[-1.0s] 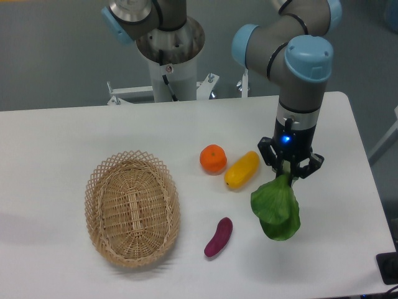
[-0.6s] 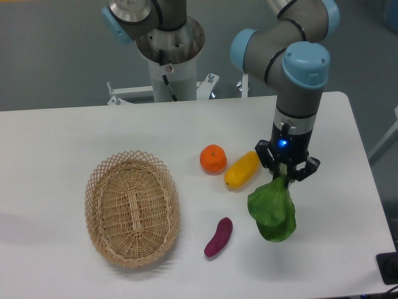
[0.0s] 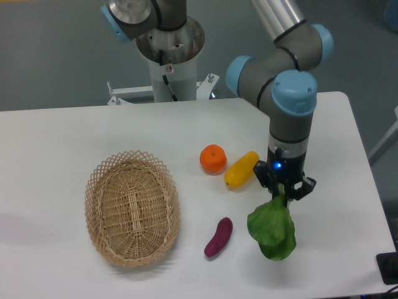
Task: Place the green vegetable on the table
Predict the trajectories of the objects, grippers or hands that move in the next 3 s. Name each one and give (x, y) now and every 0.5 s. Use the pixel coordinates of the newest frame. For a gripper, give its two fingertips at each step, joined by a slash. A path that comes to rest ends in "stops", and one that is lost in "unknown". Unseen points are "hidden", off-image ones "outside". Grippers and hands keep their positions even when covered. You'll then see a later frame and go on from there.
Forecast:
green bok choy: (272, 226) (277, 243) (269, 240) (268, 243) stops
black robot gripper: (274, 197)/(288, 202) (278, 215)/(291, 219) (270, 214)/(284, 219) (270, 213)/(301, 226) (281, 201)/(322, 217) (294, 176)/(335, 192) (300, 162)/(343, 179)

